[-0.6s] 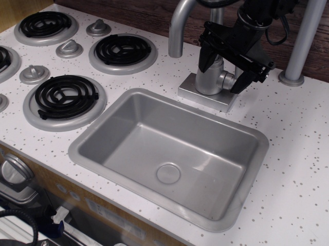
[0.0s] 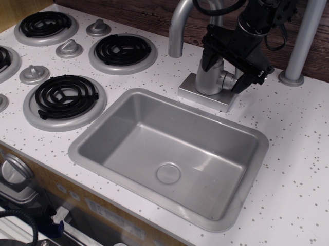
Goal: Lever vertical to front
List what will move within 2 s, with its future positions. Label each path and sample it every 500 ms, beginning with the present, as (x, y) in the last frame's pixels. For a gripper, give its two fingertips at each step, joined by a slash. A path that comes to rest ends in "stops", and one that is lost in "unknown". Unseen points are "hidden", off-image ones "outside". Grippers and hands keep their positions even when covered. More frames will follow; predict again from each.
silver faucet lever: (240, 70) (240, 70) (240, 70) (237, 76) (233, 83)
black robot gripper: (205, 71)/(235, 92) (214, 57)/(242, 80) (223, 52)/(250, 76) (221, 68)/(243, 86) (218, 83)/(235, 96)

